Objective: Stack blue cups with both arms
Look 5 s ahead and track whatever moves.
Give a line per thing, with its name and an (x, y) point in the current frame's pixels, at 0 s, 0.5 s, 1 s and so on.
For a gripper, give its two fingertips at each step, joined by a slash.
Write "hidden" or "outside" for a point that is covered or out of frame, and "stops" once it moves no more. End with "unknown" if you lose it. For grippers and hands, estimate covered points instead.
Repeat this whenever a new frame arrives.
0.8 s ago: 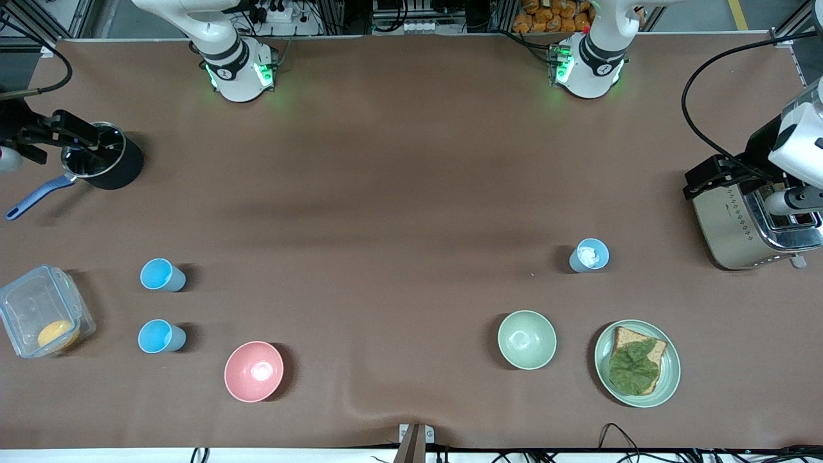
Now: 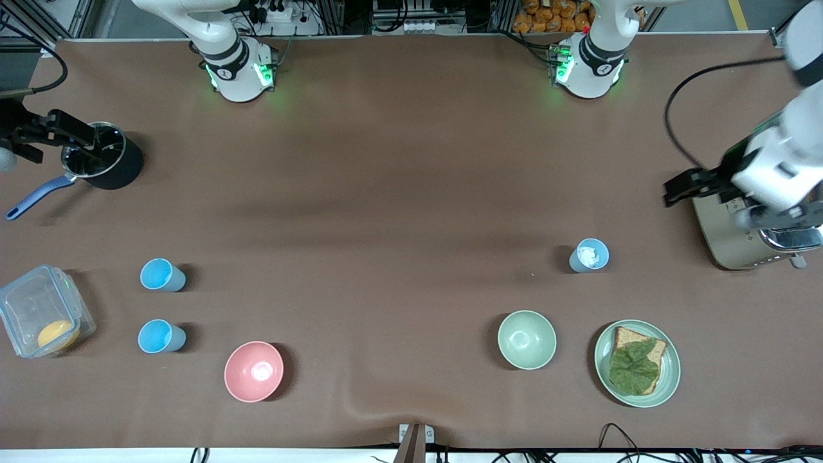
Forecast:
pale blue cup: (589, 256) (589, 256) (589, 256) (589, 256) (574, 257) (559, 257) (515, 247) (460, 232) (404, 217) (395, 215) (395, 215)
bright blue cup: (162, 275) (162, 275) (162, 275) (162, 275) (162, 275) (162, 275) (175, 266) (193, 252) (210, 239) (273, 213) (343, 197)
robot's left gripper: (668, 203)/(718, 199) (615, 240)/(658, 238) (606, 254)/(644, 252) (602, 253)/(637, 250) (597, 255)/(614, 254) (585, 257)/(586, 257) (506, 243)/(507, 243) (425, 215)/(427, 214) (402, 212)/(411, 210) (415, 222)/(450, 212) (532, 245)/(572, 230)
robot's right gripper: (50, 159)/(103, 154) (55, 172)/(106, 168) (107, 232)/(149, 230) (131, 279)/(171, 276) (155, 280)/(191, 277) (172, 278)/(180, 277) (175, 277)/(176, 276) (187, 270)/(188, 269) (220, 237)/(222, 237) (293, 181)/(294, 180) (353, 195)/(354, 195)

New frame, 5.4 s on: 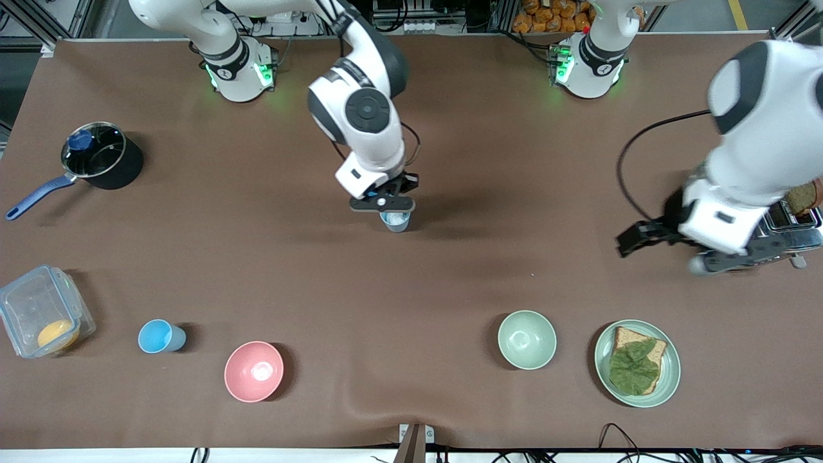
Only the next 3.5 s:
robot's left gripper: (624, 253)/(668, 242) (662, 238)/(709, 229) (665, 223)/(714, 216) (664, 219)/(713, 213) (662, 218)/(711, 211) (656, 213)/(705, 207) (666, 178)/(719, 172) (670, 167)/(725, 165)
robot's right gripper: (394, 194)/(395, 194) (403, 201)/(404, 201) (400, 210)/(409, 210) (369, 207)/(406, 210) (269, 217)/(311, 210) (167, 207)/(208, 200) (118, 170)/(164, 163) (82, 156)/(134, 148)

